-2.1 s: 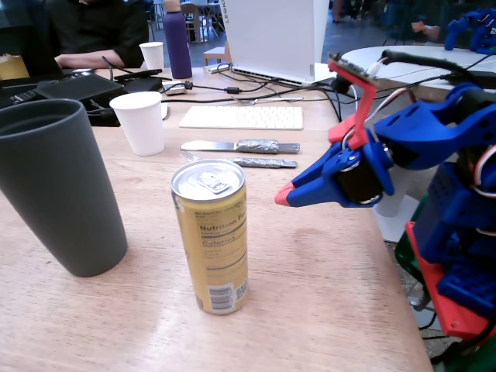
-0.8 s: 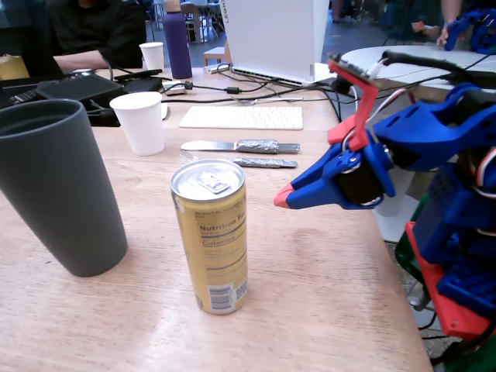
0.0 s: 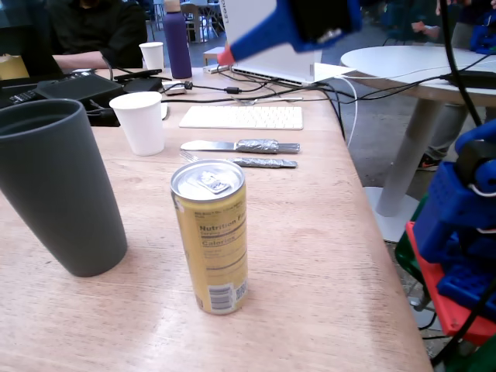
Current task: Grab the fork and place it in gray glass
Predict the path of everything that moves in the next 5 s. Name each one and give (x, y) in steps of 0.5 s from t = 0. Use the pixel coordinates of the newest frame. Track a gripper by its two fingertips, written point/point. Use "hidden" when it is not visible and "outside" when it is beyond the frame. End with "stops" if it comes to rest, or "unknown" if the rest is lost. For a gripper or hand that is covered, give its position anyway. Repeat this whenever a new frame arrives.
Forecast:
gripper: (223, 70)/(223, 70) (258, 110)/(258, 110) (257, 112)/(257, 112) (256, 118)/(256, 118) (259, 138)/(259, 138) (261, 109)/(261, 109) (258, 128)/(258, 128) (244, 148)/(244, 148) (251, 151)/(251, 151) (249, 156)/(252, 142) (253, 157)/(257, 144)

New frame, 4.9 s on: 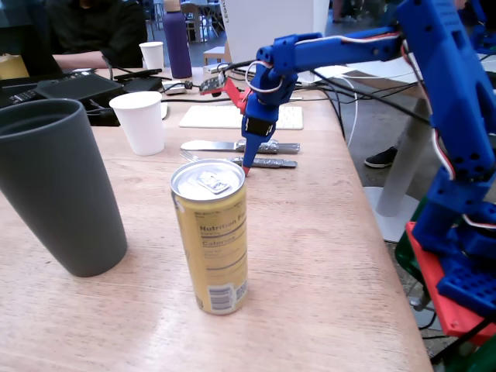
fork with foil-wrapped handle: (241, 161) (241, 161) (245, 156) (242, 112) (182, 54) (92, 15) (22, 32) hidden hidden hidden (35, 170)
gripper: (247, 161)/(251, 147) (257, 161)/(261, 148) (257, 164)/(258, 162) (251, 134)/(253, 131) (216, 75)/(217, 71) outside outside outside outside outside outside

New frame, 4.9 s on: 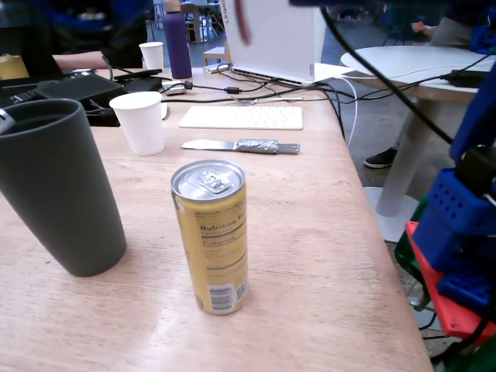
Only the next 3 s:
gripper: outside outside (252, 99)/(258, 93) (266, 184)/(266, 184) (268, 198)/(268, 198) (276, 207)/(276, 207) (276, 206)/(276, 206)

